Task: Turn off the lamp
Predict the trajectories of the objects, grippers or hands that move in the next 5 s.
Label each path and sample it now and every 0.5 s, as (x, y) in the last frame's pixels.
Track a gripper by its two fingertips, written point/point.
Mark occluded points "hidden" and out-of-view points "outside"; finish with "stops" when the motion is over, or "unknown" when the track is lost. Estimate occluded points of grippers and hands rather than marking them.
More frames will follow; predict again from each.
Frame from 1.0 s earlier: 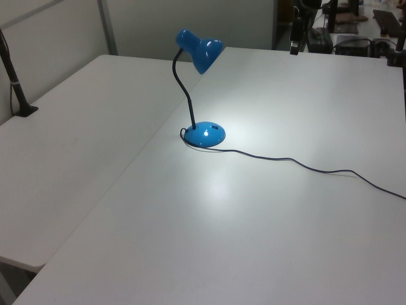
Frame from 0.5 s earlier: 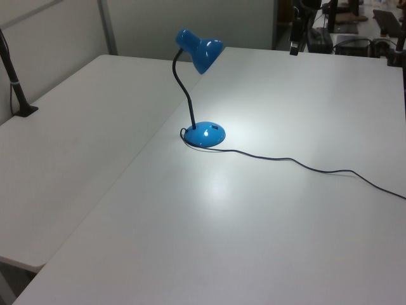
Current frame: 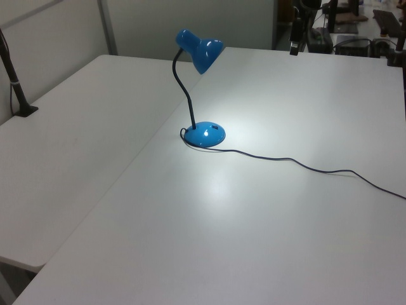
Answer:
gripper: (302, 42)/(294, 54) (298, 44)/(297, 57) (294, 55)/(294, 67) (271, 80)/(271, 83) (248, 97)/(248, 97) (232, 115)/(232, 115) (222, 121)/(222, 121) (216, 123)/(216, 123) (216, 126)/(216, 127) stops

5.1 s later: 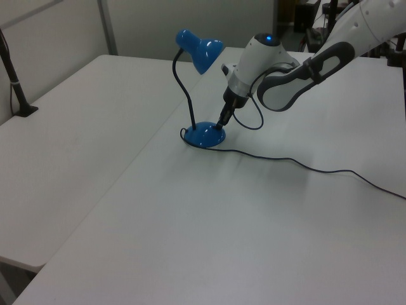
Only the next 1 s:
gripper: (218, 127)/(218, 127) (221, 126)/(220, 126) (259, 94)/(253, 108)

